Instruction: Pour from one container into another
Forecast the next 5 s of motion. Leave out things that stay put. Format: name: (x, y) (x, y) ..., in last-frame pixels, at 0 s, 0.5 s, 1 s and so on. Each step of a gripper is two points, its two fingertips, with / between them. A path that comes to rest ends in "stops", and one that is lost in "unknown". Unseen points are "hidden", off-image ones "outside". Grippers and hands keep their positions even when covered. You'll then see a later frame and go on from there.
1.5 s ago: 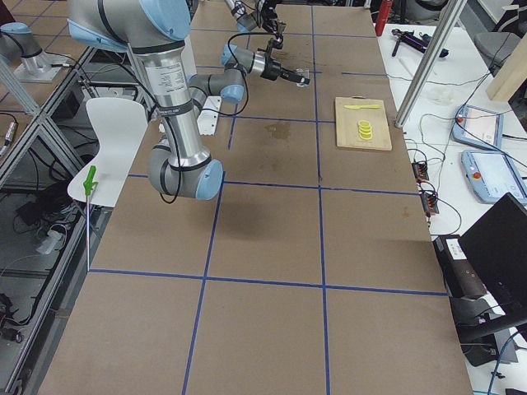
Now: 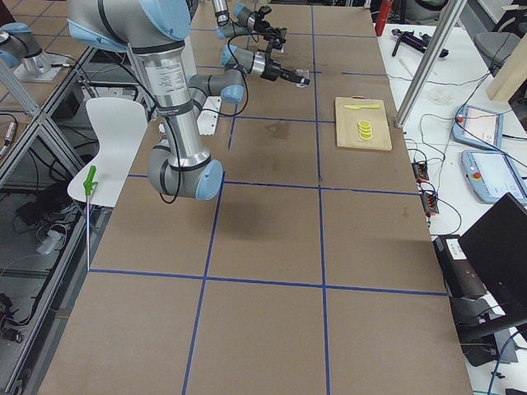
steel jigger: (282, 39) (280, 43) (278, 47) (277, 51) (275, 54) stops
robot's left gripper: (284, 46)/(282, 47) (284, 49)/(282, 50) (282, 54)/(280, 55) (280, 58)/(278, 59) (278, 61)/(276, 62) stops

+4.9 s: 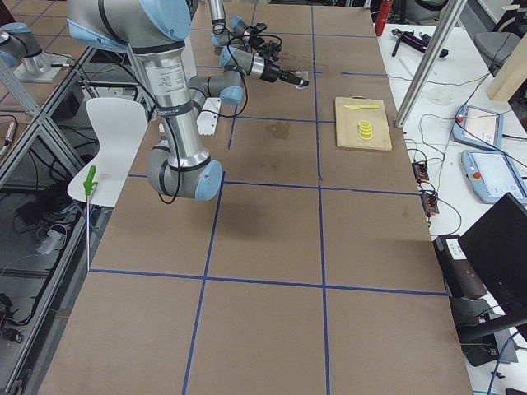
robot's left gripper: (277, 64)/(275, 65) (277, 64)/(275, 65) (277, 64)/(275, 65) (277, 64)/(275, 65) (277, 64)/(274, 65) (278, 62)/(273, 65) (278, 59)/(271, 64) (279, 54)/(270, 59) (281, 48)/(272, 53) (285, 40)/(274, 46) (302, 29)/(290, 37)

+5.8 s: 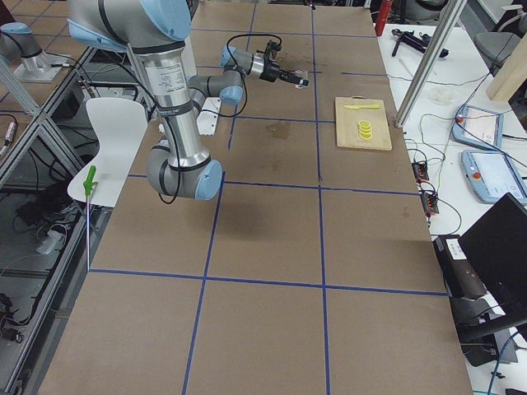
small clear glass cup: (301, 79) (301, 79) (301, 79) (301, 79) (301, 80) (298, 96) (293, 120) (286, 146) (279, 172) (275, 181) (272, 183)
robot's left gripper: (325, 1)/(315, 12) outside outside outside/(299, 2) stops
robot's right gripper: (304, 82)/(308, 84) (304, 82)/(308, 84) (304, 81)/(308, 83) (304, 80)/(308, 83) (304, 80)/(308, 84) (302, 97)/(305, 103) (299, 128)/(301, 136) (292, 156)/(294, 165) (284, 174)/(285, 183) (278, 181)/(278, 190) (276, 182)/(276, 191)

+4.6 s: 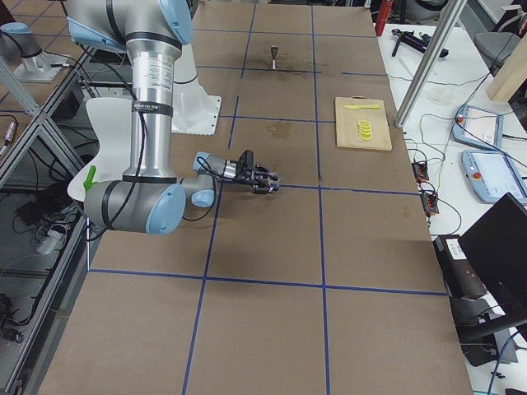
robot's right gripper: (277, 181)/(277, 190) (276, 182)/(276, 191) (273, 177)/(274, 193) (275, 167)/(276, 184) (278, 155)/(279, 171) (294, 156)/(297, 172) (310, 180)/(316, 197) (306, 215)/(316, 237) (283, 239)/(284, 268) (271, 251)/(268, 280) (269, 253)/(266, 282)

